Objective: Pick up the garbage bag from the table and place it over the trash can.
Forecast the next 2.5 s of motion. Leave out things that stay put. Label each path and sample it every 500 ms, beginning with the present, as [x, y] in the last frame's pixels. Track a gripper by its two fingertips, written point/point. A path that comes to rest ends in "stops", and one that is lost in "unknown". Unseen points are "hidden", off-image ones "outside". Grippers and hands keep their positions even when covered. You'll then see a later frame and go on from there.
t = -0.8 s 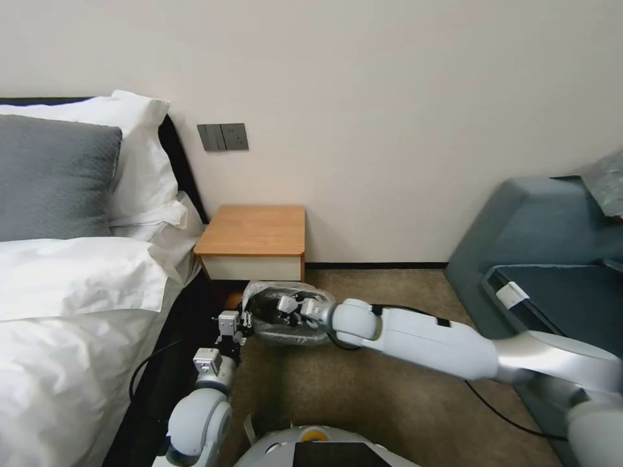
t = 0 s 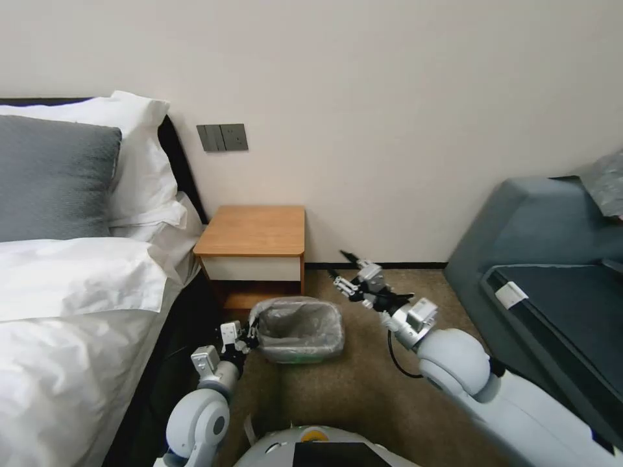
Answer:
green trash can: [297, 331] [302, 343] [304, 351] stops
clear plastic garbage bag: [297, 329] [302, 341] [304, 348] stops
left gripper: [254, 318]/[258, 317] [260, 329]/[264, 328] [263, 335]/[267, 334] [253, 332]/[265, 331] [235, 324]/[260, 322] [218, 315]/[255, 313]
right gripper: [328, 270]/[340, 250] [364, 256]/[399, 250] [365, 258]/[401, 253] [369, 269]/[405, 265] [374, 287]/[410, 284] [379, 305]/[415, 304]

